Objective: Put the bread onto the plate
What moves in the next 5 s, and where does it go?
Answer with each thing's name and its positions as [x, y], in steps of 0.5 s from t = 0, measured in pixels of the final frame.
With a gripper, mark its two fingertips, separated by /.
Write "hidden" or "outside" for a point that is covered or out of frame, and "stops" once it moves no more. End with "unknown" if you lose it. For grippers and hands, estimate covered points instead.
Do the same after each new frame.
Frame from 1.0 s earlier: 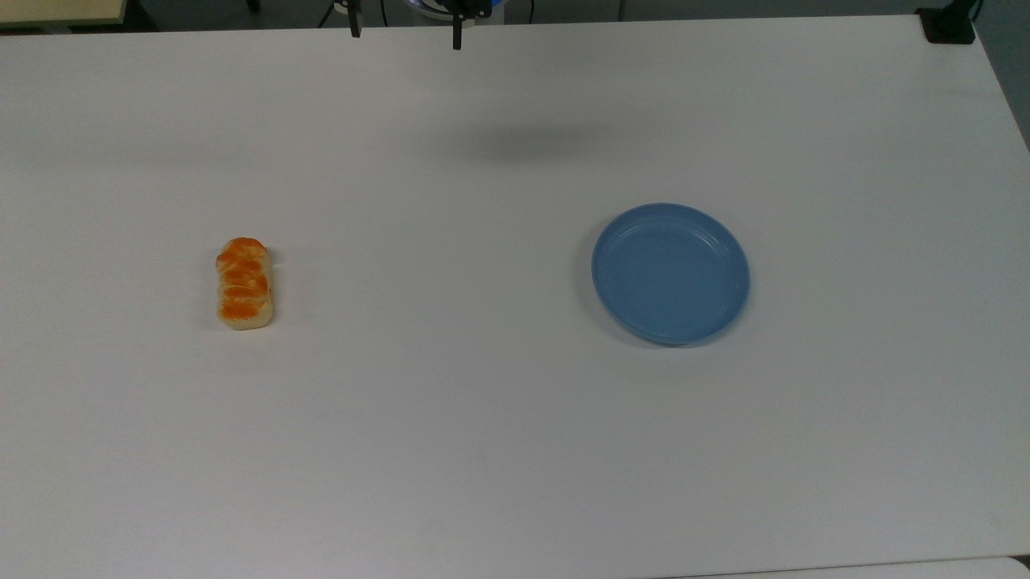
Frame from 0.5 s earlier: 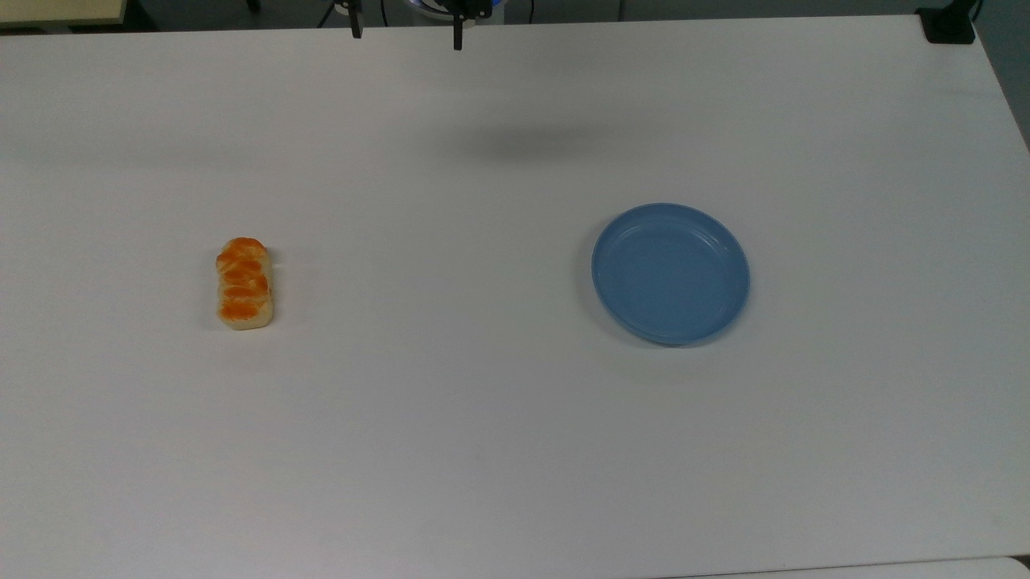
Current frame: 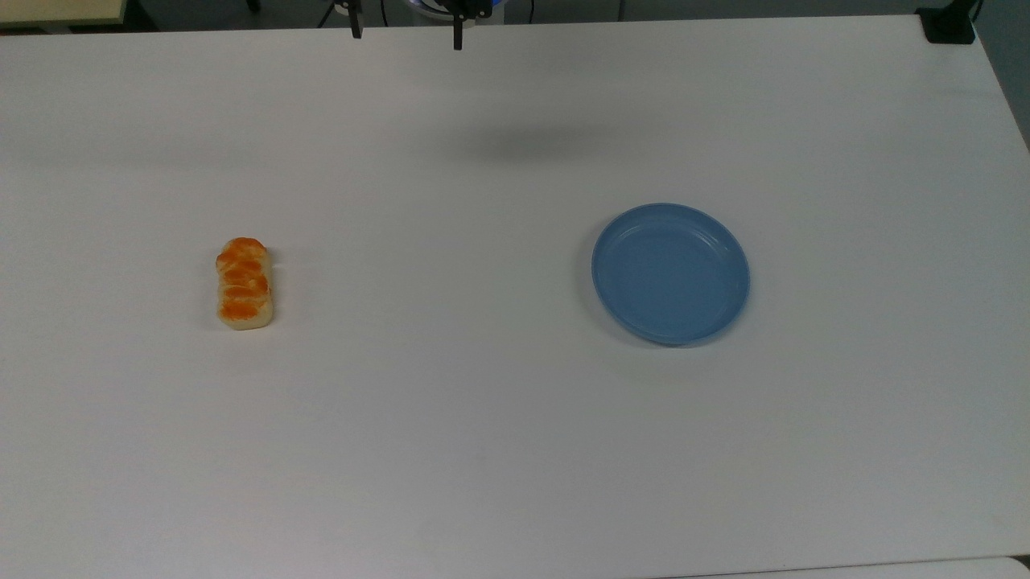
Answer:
golden bread roll: [245, 283] [245, 283] [245, 283] [245, 283] [245, 283] [245, 290] [347, 304] [577, 271] [678, 244] [675, 267] [674, 273]
black robot gripper: [357, 37]/[457, 48] [344, 40]/[446, 47] [265, 102]/[361, 103] [215, 215]/[303, 213] [198, 274]/[280, 273] [217, 290]/[270, 289] [322, 302]/[371, 302] [553, 271]/[601, 268] [652, 255]/[702, 247] [647, 277]/[701, 269] [635, 278]/[711, 273]

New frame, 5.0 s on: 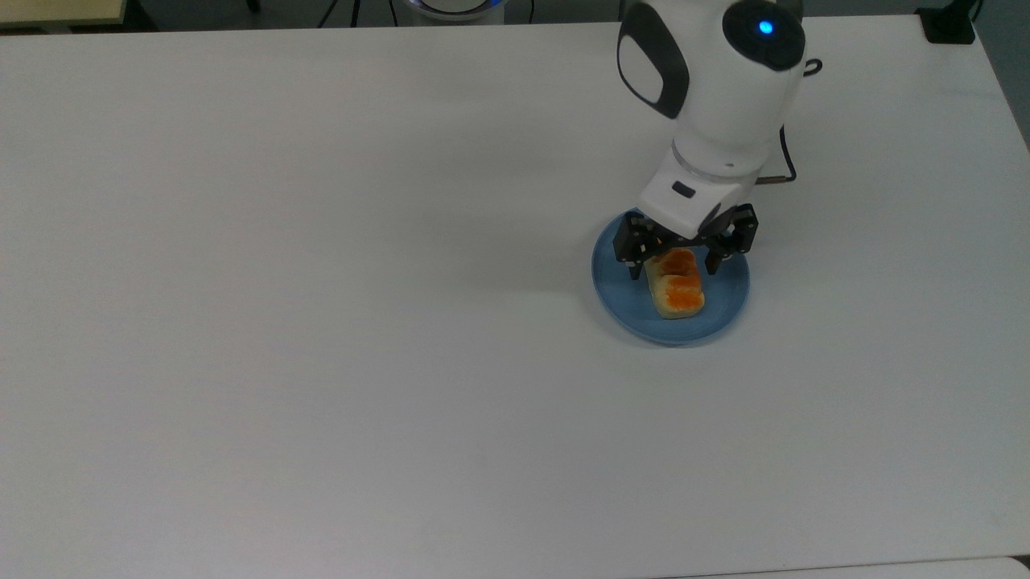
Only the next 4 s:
black robot gripper: [634, 278]/[711, 273] [507, 163]/[597, 164] [368, 30]/[472, 30] [356, 27]/[458, 27] stops

